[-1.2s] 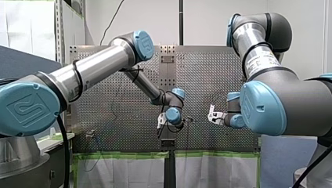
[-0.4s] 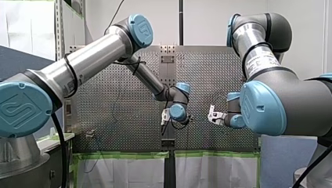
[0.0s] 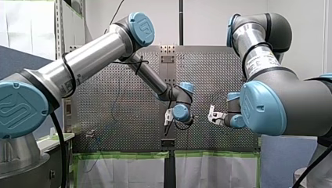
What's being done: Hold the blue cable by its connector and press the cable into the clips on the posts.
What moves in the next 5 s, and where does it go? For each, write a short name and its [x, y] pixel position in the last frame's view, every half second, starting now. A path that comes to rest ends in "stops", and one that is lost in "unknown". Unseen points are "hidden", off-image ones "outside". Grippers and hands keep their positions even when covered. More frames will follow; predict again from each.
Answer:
robot's left gripper: [191, 120] [191, 120] [191, 120] [191, 120] [189, 117] [186, 106] [181, 95] [177, 86] [170, 82] [164, 77] [161, 84]
robot's right gripper: [216, 119] [216, 119] [216, 119] [216, 119] [216, 120] [216, 120] [216, 121] [221, 120] [226, 109] [224, 94] [224, 94]

